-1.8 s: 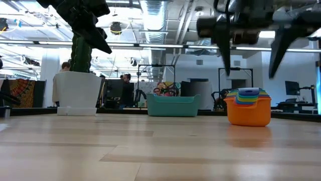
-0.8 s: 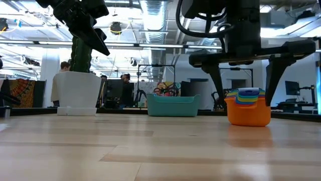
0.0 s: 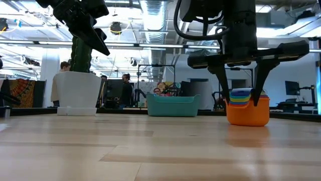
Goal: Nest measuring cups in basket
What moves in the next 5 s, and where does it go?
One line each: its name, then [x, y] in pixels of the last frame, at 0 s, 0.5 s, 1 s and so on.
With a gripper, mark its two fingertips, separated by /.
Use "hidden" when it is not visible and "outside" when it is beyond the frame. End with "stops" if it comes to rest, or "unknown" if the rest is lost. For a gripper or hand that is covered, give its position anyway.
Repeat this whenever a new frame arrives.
stack of colorful measuring cups: [247, 107] [244, 107] [245, 107] [243, 107] [234, 100] [208, 87] [185, 77] [180, 83] [175, 89] [171, 94] [171, 94]
robot's left gripper: [110, 53]/[105, 48] [110, 53]/[105, 48] [110, 53]/[105, 48] [110, 53]/[105, 48] [110, 53]/[105, 48] [109, 53]/[105, 48] [110, 56]/[108, 51] [116, 56]/[118, 50] [122, 61]/[125, 55] stops
robot's right gripper: [231, 105]/[257, 105] [236, 105]/[258, 105] [238, 105]/[257, 105] [238, 105]/[257, 105] [231, 96]/[249, 95] [205, 83]/[220, 83] [184, 73]/[194, 74] [178, 74]/[186, 77] [171, 85]/[179, 87] [172, 95]/[180, 97] [173, 96]/[182, 97]

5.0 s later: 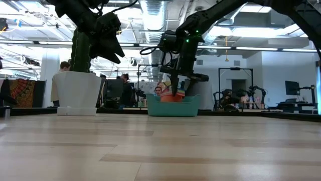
stack of colorful measuring cups: [171, 94] [171, 102] stops
robot's left gripper: [121, 62]/[124, 56] [121, 62]/[124, 56] [119, 44]/[122, 38] [108, 7]/[108, 6] [115, 4]/[115, 3] [101, 24]/[101, 24] [90, 35]/[90, 35] [78, 38]/[78, 38] [77, 40]/[77, 40] [82, 49]/[82, 49] [82, 50]/[82, 50]
robot's right gripper: [173, 96]/[182, 97] [173, 96]/[183, 97] [175, 74]/[186, 77] [170, 14]/[175, 20] outside [245, 2]/[245, 2] [260, 14]/[260, 14] [267, 17]/[267, 17] [264, 23]/[264, 23] [262, 36]/[261, 37] [263, 37]/[260, 39]

